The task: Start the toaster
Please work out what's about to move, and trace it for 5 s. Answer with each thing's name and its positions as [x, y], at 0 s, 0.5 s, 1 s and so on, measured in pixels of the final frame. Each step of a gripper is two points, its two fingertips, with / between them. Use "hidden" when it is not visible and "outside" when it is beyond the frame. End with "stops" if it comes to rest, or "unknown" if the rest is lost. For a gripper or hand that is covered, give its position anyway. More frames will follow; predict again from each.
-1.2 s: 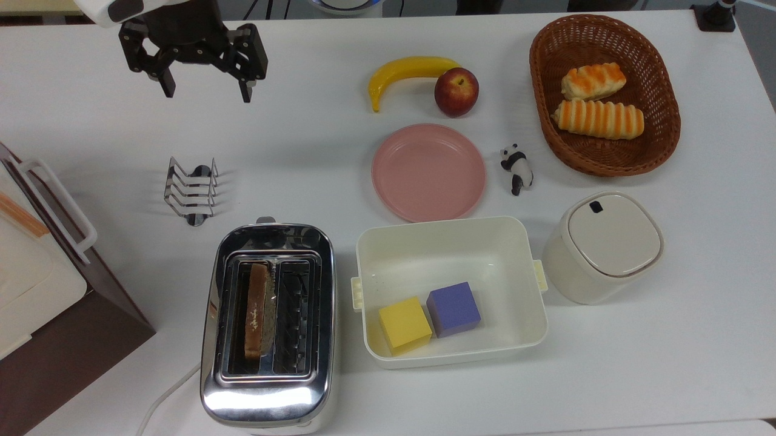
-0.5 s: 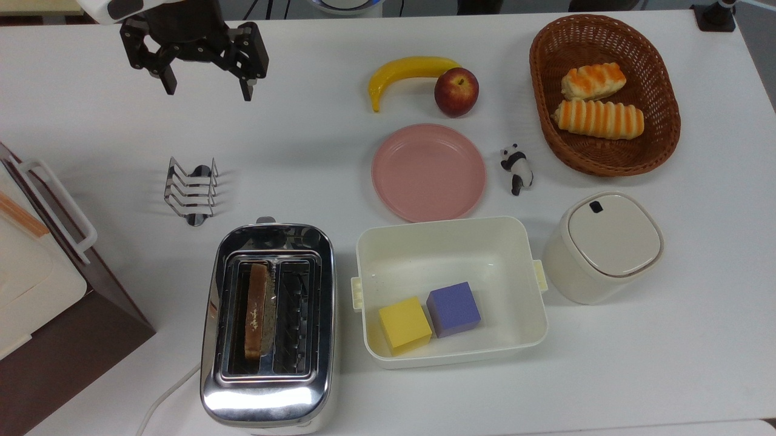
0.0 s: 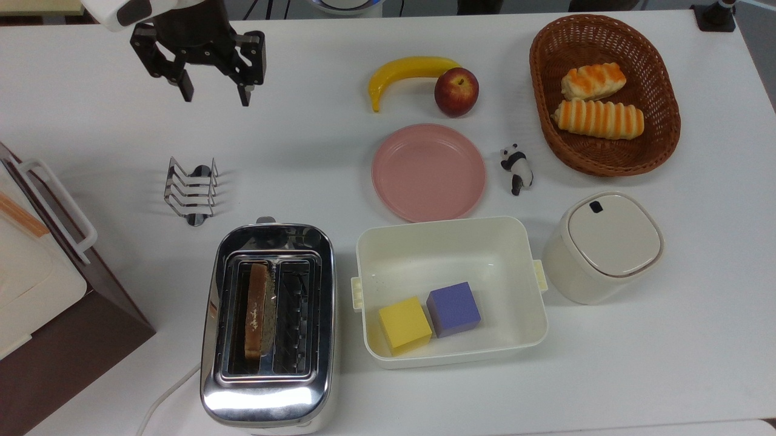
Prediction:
gripper: [192, 97]/[245, 101] [218, 103]/[220, 103] [229, 126]/[230, 126] [248, 183]/[248, 183] [255, 216]/[255, 216] [260, 224]/[261, 224] [273, 233]/[274, 233] [275, 238]/[276, 238] [276, 243]/[276, 243] [275, 243]/[276, 243] [260, 237]/[267, 237]

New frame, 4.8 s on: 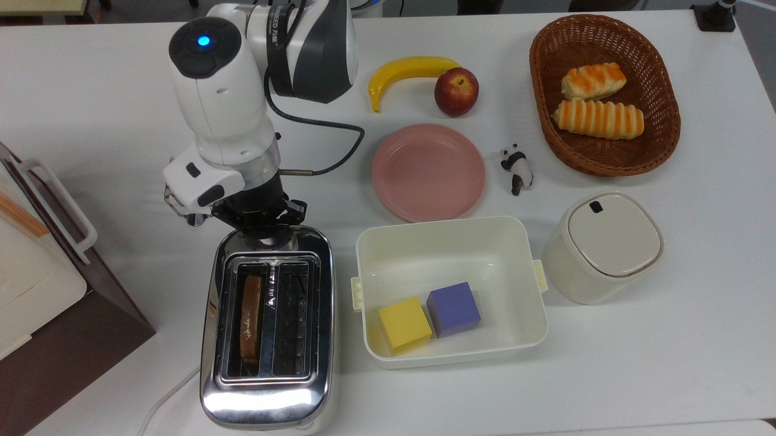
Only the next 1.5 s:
gripper: [271, 245]/[273, 245] [252, 195]/[264, 196] [226, 131]/[272, 133] [205, 107]/[274, 111]

